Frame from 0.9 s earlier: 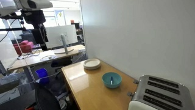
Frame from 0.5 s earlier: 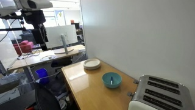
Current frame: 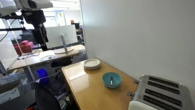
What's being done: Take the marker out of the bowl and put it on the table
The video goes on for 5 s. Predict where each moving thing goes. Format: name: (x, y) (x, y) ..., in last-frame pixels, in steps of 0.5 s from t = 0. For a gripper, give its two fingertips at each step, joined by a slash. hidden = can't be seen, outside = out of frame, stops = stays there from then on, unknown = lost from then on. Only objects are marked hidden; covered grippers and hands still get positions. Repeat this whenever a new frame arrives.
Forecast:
gripper: (46, 49)/(47, 42) (62, 50)/(59, 45) (90, 53)/(82, 50) (101, 60)/(92, 58) (106, 62)/(96, 60) (112, 65)/(101, 66) (112, 73)/(102, 74) (114, 76)/(105, 77) (116, 78)/(107, 79) (116, 80)/(108, 80) (114, 80)/(111, 80)

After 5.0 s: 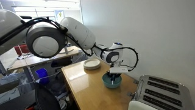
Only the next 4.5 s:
white marker with blue cap: (112, 81) (114, 80) (113, 75) (104, 73) (92, 75) (91, 78) (92, 77) (92, 81) (92, 84) (93, 85)
gripper: (114, 80)/(111, 80) (114, 79)/(113, 79) (112, 74)/(111, 74) (105, 71)/(104, 71) (91, 74)/(90, 74) (91, 76)/(90, 76) (93, 75)/(91, 75) (91, 77)/(89, 78) (89, 79)/(84, 81) (85, 75)/(76, 79)

